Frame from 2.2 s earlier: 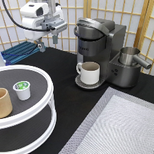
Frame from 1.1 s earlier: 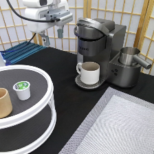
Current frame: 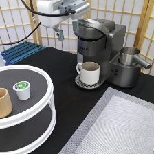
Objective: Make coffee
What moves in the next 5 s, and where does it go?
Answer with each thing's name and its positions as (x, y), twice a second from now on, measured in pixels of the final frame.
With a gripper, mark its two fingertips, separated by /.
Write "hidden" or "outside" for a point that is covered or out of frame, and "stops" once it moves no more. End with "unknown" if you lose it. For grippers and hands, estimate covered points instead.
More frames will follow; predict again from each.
coffee maker lid with silver handle: (93, 28) (93, 28) (93, 24) (94, 21) (95, 19) (96, 17) (96, 16) stops
robot gripper: (62, 40)/(76, 31) (65, 38)/(78, 29) (69, 31)/(82, 22) (74, 26)/(86, 18) (78, 21)/(91, 13) (81, 16)/(94, 9) (82, 14)/(95, 9) (80, 9)/(93, 5) outside outside outside

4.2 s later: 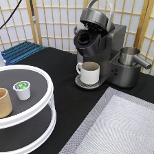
robot gripper: outside outside (19, 7)/(51, 2) (17, 10)/(52, 7) (22, 20)/(55, 19) (13, 33)/(40, 38) (11, 40)/(36, 46) (8, 46)/(33, 54) (6, 52)/(30, 63) (7, 59)/(32, 65) (6, 68)/(31, 72)

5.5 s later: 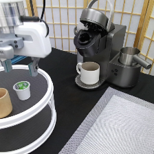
white coffee pod with green lid: (22, 90) (22, 90) (22, 90) (22, 90) (24, 84) (27, 68) (31, 53) (40, 35) (50, 22) (59, 18) (67, 18)
robot gripper: (9, 72)/(33, 76) (9, 78)/(33, 84) (9, 83)/(33, 90) (10, 86)/(31, 93) (13, 81)/(31, 86) (17, 65)/(35, 70) (22, 49)/(38, 53) (31, 33)/(46, 35) (41, 22)/(56, 22) (50, 19)/(64, 18) (58, 18)/(71, 19)

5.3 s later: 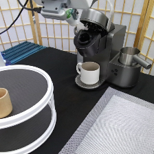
white coffee pod with green lid: (71, 18) (76, 21) (81, 23) (83, 26) (83, 30) (83, 33) (83, 35) (83, 37) (85, 37) (86, 37) (86, 37)
robot gripper: (63, 17)/(76, 19) (68, 20)/(80, 23) (73, 21)/(85, 25) (75, 24)/(86, 28) (75, 27)/(87, 31) (75, 31)/(87, 35) (76, 33)/(87, 37) (76, 35)/(87, 39) (77, 36)/(89, 40) (76, 35)/(92, 41) (74, 34)/(93, 42)

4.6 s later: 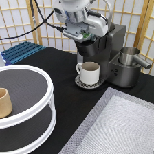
white coffee pod with green lid: (86, 37) (86, 37) (85, 37) (85, 36) (85, 36) (85, 36) (85, 36) (85, 36) (87, 37) (90, 37) (90, 37)
coffee maker lid with silver handle: (96, 17) (96, 17) (96, 17) (96, 17) (96, 17) (96, 17) (96, 17) (96, 17) (94, 20) (93, 23) (93, 23)
robot gripper: (76, 34)/(94, 41) (74, 34)/(92, 42) (62, 40)/(82, 47) (69, 18)/(89, 23) (74, 6)/(94, 8) outside (81, 2)/(101, 2) (81, 9)/(101, 10) (80, 15)/(99, 18) (79, 21)/(97, 25) (78, 11)/(97, 14)

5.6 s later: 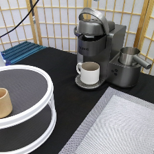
coffee maker lid with silver handle: (93, 23) (93, 23) (93, 25) (93, 28) (92, 30) (92, 31) (92, 32) stops
robot gripper: (76, 0)/(96, 1) (78, 4)/(98, 6) (78, 10)/(97, 14) (77, 19)/(95, 25) (76, 26)/(93, 34) (73, 37)/(91, 44) (74, 40)/(92, 47) (73, 41)/(90, 49) (70, 44)/(87, 52) (67, 32)/(86, 38) (65, 22)/(85, 27)

